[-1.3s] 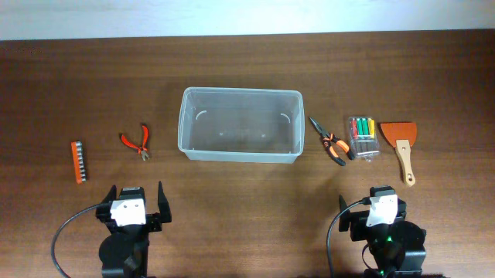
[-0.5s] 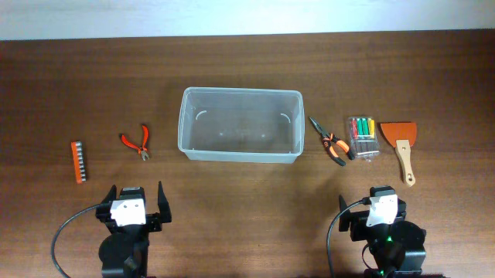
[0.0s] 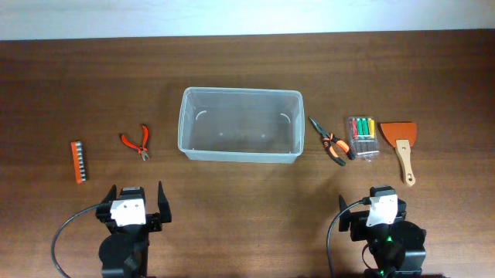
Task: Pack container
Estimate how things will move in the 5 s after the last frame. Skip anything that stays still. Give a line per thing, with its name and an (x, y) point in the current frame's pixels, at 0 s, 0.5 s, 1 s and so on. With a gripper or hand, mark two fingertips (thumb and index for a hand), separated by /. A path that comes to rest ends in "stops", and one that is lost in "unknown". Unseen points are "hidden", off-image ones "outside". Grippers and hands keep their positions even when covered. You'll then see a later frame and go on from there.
left gripper: (114, 185)/(160, 181) (113, 179)/(160, 177) (112, 174)/(160, 172) (111, 168)/(160, 167) (91, 128)/(145, 127) stops
right gripper: (340, 195)/(387, 191) (343, 186)/(391, 181) (346, 178)/(395, 172) (349, 169)/(399, 162) (355, 129)/(408, 125) (387, 125)/(432, 127) (396, 134)/(431, 138) (394, 138)/(428, 142) (392, 141)/(424, 144) stops

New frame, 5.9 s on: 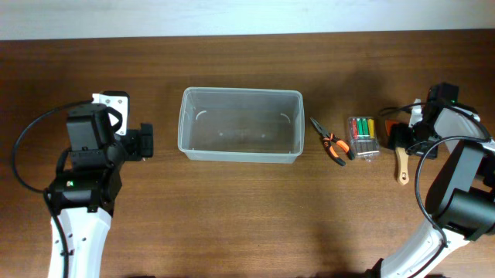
orange scraper with wooden handle: (402, 146) (402, 146) (402, 146) (402, 146) (401, 147) (400, 148) (378, 90) (312, 93) (252, 114) (249, 127) (249, 127)
right gripper: (391, 144)/(419, 147) (390, 145)/(417, 147) (392, 147)/(413, 148) (394, 148)/(409, 148) (394, 148)/(408, 149) (394, 148)/(408, 149) (373, 93)/(388, 94) (310, 98)/(319, 93) (252, 120)/(254, 108) (255, 120)/(260, 113) (301, 76)/(326, 85)

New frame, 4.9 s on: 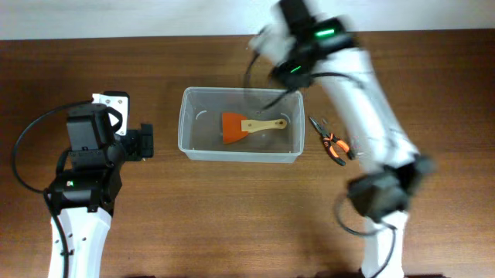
clear case of colourful screwdrivers: hidden (364, 138) (364, 138) (364, 138) (364, 138) (366, 139) (367, 141) (370, 140) (367, 125) (318, 91) (264, 116)
right gripper: (275, 76)/(297, 87) (408, 76)/(441, 78) (367, 118)/(401, 120) (352, 132)/(382, 133) (351, 130)/(381, 130) (352, 134)/(382, 133) (353, 138)/(382, 137) (357, 138)/(383, 136) (354, 123)/(381, 122) (307, 94)/(328, 87) (256, 127)/(266, 108)

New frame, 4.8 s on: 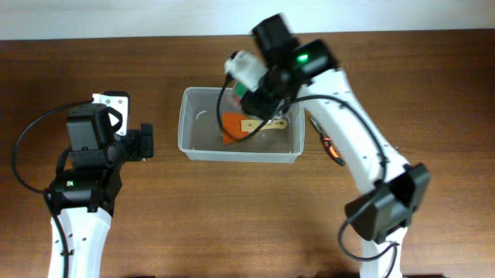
clear case of colourful screwdrivers: (259, 100) (271, 140) (270, 143) stops
right gripper: (251, 111)/(263, 92) (264, 150)/(271, 131) (263, 109)/(278, 112) (314, 88)/(341, 91) (345, 109)/(376, 105) (340, 137)/(367, 131) (335, 147)/(359, 140) (335, 148)/(359, 141) (333, 149)/(355, 141) (331, 149)/(351, 141) (330, 131)/(347, 127)

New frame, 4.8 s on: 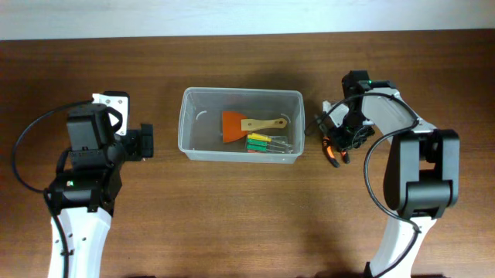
right gripper: (329, 148)/(346, 142) (331, 107)/(350, 105) (336, 86)/(357, 85) (344, 117)/(363, 118) (362, 137)/(385, 137) (378, 141)/(409, 141) (356, 152)/(387, 152) (346, 148)/(378, 148) (355, 153)/(390, 152) (370, 169)/(417, 166) (348, 181)/(393, 181)

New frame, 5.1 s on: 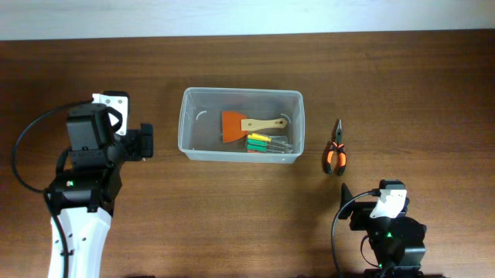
clear case of colourful screwdrivers: (269, 144) (269, 144) (269, 144) (269, 144) (269, 144) (269, 144) (269, 144) (269, 144) (268, 144) (264, 147) (326, 131)
left gripper: (93, 126)/(147, 125) (93, 126)/(147, 125) (93, 126)/(148, 125) (99, 151)/(153, 150) (114, 169)/(163, 169) (120, 174)/(167, 174) stops
human hand: outside outside outside outside outside outside outside outside (316, 172)/(319, 144) (278, 158)/(277, 135) (322, 135)/(329, 115)

